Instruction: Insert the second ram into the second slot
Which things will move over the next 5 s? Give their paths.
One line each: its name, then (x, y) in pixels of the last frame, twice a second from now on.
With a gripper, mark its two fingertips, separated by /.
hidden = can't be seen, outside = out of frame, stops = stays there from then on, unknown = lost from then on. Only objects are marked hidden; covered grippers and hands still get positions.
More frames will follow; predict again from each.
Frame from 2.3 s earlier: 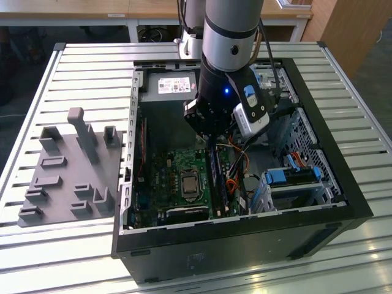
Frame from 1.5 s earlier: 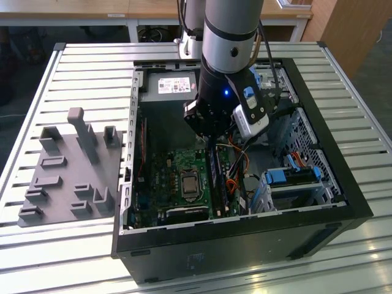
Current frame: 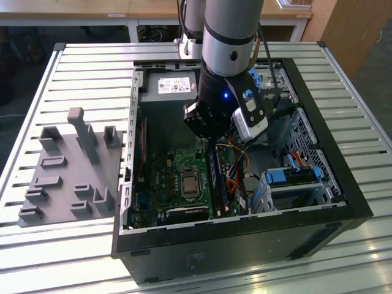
dark RAM stick: (213, 160) (213, 161) (213, 162) (212, 163) (212, 164) (212, 165) (212, 166) (212, 166) stops
black robot gripper: (210, 152)/(214, 152) (210, 153)/(214, 153) (210, 153)/(214, 153) (210, 154)/(214, 154) (210, 155)/(214, 155) (210, 156)/(214, 156) (210, 157)/(214, 157) (209, 158)/(214, 158) stops

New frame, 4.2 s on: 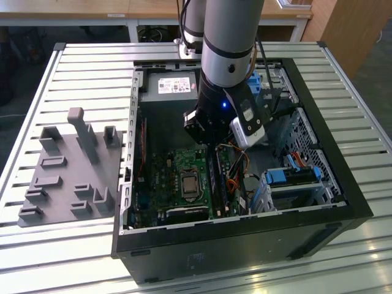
dark RAM stick: (212, 167) (212, 168) (212, 170) (211, 171) (212, 172) (213, 173) (213, 174) stops
black robot gripper: (209, 159)/(214, 159) (209, 160)/(214, 160) (209, 162)/(213, 162) (209, 163)/(213, 163) (209, 164)/(213, 164) (210, 165)/(215, 165) (211, 166)/(215, 166) stops

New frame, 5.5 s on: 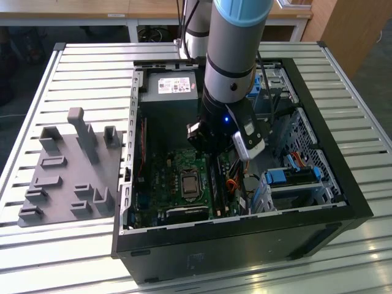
dark RAM stick: (214, 176) (215, 177) (215, 178) (214, 180) (215, 181) (215, 181) (216, 182) stops
black robot gripper: (212, 169)/(216, 169) (212, 170)/(217, 170) (212, 172)/(217, 172) (212, 174)/(216, 174) (213, 175)/(217, 175) (213, 175)/(217, 175) (214, 176)/(218, 176) stops

